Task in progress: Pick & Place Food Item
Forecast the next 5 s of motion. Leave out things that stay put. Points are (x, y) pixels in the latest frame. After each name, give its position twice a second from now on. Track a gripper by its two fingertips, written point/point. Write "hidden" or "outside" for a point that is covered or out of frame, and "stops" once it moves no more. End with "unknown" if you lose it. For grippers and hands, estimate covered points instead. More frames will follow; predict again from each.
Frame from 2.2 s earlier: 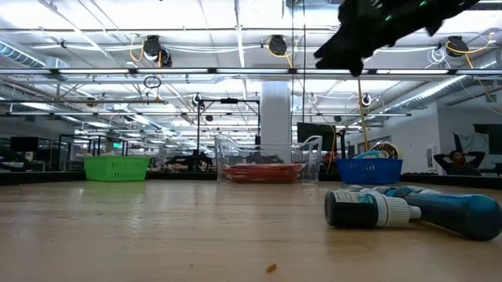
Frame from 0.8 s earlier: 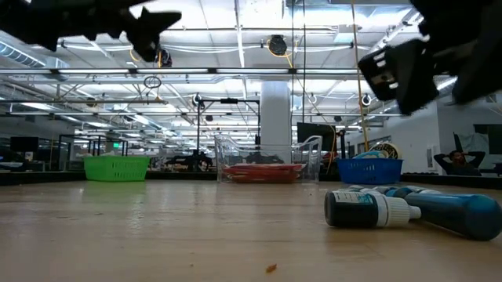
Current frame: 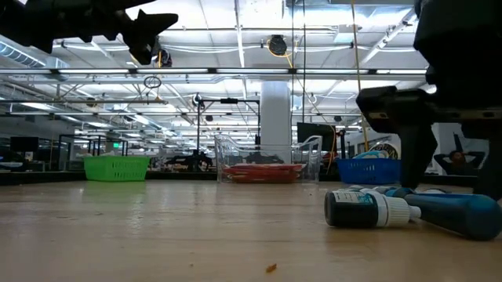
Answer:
small white-capped dropper bottle: (433, 197) (445, 197) (454, 197) (400, 146) (325, 93) (279, 62) (275, 58) (273, 50) (269, 43) stops
robot's left gripper: (177, 17)/outside (177, 17)/outside (177, 17)/outside (180, 22)/(170, 1) (197, 45)/(197, 30) (241, 56)/(245, 54) (265, 51)/(269, 53) (267, 52)/(272, 43) (265, 50)/(271, 35) (266, 47)/(270, 36) (265, 48)/(267, 44)
robot's right gripper: (470, 197)/(408, 186) (471, 209)/(414, 200) (483, 215)/(443, 211) (402, 148)/(389, 148) (300, 81)/(299, 77) (274, 69)/(275, 66) (272, 63)/(272, 60) (272, 62)/(272, 58) (268, 41)/(268, 36) (267, 41)/(267, 35) (267, 45)/(268, 38)

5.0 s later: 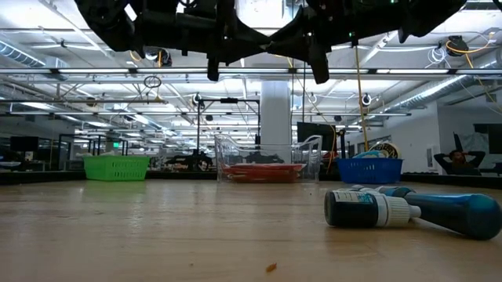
small white-capped dropper bottle: (266, 44) (222, 58) (179, 77) (143, 118) hidden hidden hidden hidden hidden hidden hidden
robot's left gripper: (265, 48)/(267, 44) (248, 48)/(250, 46) (172, 75)/(175, 74) (140, 116)/(143, 116) (109, 145)/(113, 145) (105, 153)/(113, 153) (125, 141)/(134, 140) (170, 82)/(175, 75) (203, 48)/(203, 37) (218, 87)/(221, 80) (219, 91)/(224, 83)
robot's right gripper: (267, 45)/(268, 38) (283, 55)/(288, 48) (283, 66)/(289, 61) (282, 68)/(287, 63) (283, 71)/(287, 65) (283, 71)/(287, 65) (283, 67)/(288, 62) (302, 40)/(305, 40) (335, 7)/(323, 21) (482, 37)/(416, 97) outside/(481, 194)

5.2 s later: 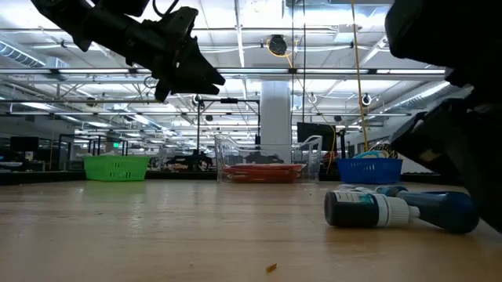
small white-capped dropper bottle: (376, 193) (376, 193) (377, 193) (386, 193) (387, 193) (386, 193) (385, 193) (354, 175) (304, 144) (253, 114) (243, 88)
blue-capped tube of blue liquid: (433, 209) (388, 201) (344, 192) (343, 193) (343, 193) (342, 193) (341, 193) (343, 193) (346, 192) (348, 191) (351, 191)
robot's right gripper: outside/(500, 214) (415, 179)/(392, 184) (353, 174)/(351, 173) (369, 163)/(364, 162) (390, 175)/(380, 174) (393, 192)/(383, 191) (395, 199)/(387, 196) (354, 186)/(351, 183) (284, 154)/(285, 152) (257, 118)/(259, 118) (248, 97)/(249, 97)

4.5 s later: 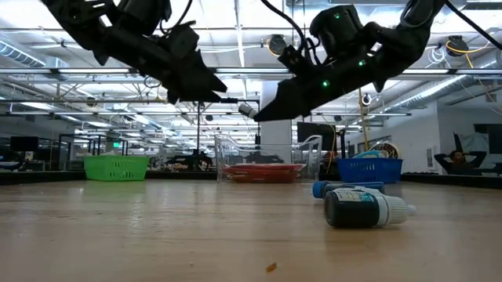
small white-capped dropper bottle: (253, 114) (243, 88) (241, 82) (240, 81) (238, 80) (218, 80) (167, 113) (124, 143) (111, 150) (111, 153) hidden
robot's left gripper: (221, 99)/(226, 89) (226, 85)/(231, 76) (234, 84)/(238, 72) (241, 86)/(245, 73) (242, 83)/(244, 77) (228, 75)/(230, 70) (168, 111)/(172, 110) (126, 141)/(131, 141) (108, 149)/(115, 149) (108, 149)/(114, 150) (104, 150)/(117, 150)
robot's right gripper: (257, 118)/(259, 118) (248, 97)/(249, 97) (245, 88)/(246, 89) (243, 86)/(244, 86) (244, 87)/(245, 87) (245, 89)/(248, 92) (257, 97)/(260, 99) stops

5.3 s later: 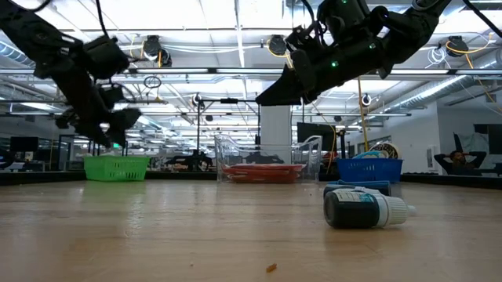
blue-capped tube of blue liquid: (358, 190) (358, 190) (358, 190) (358, 190) (358, 190) (358, 187) (343, 163) (311, 104) (288, 58) (284, 52) (279, 46)
robot's left gripper: (111, 145)/(126, 146) (157, 102)/(166, 95) (181, 90)/(187, 80) (197, 101)/(203, 92) (208, 84)/(207, 74) (208, 81)/(207, 70) (208, 81)/(207, 70) (208, 80)/(207, 69) (216, 56)/(214, 43) (240, 54)/(240, 41) (262, 44)/(263, 29)
robot's right gripper: (259, 100)/(261, 102) (299, 86)/(294, 89) (379, 152)/(357, 150) (377, 172)/(361, 170) (382, 196)/(369, 195) (374, 194)/(368, 193) (351, 173)/(348, 172) (318, 112)/(317, 114) (285, 59)/(285, 62) (273, 53)/(273, 56) (273, 52)/(273, 55)

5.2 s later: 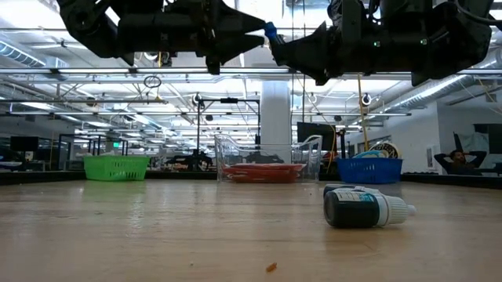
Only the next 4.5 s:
robot's left gripper: (263, 38)/(264, 24) (262, 38)/(264, 25) (264, 34)/(266, 21) (280, 41)/(284, 27) (280, 50)/(283, 38) (274, 42)/(277, 29) (274, 40)/(277, 28) (275, 35)/(276, 30) (267, 29)/(268, 23) (253, 22)/(254, 15)

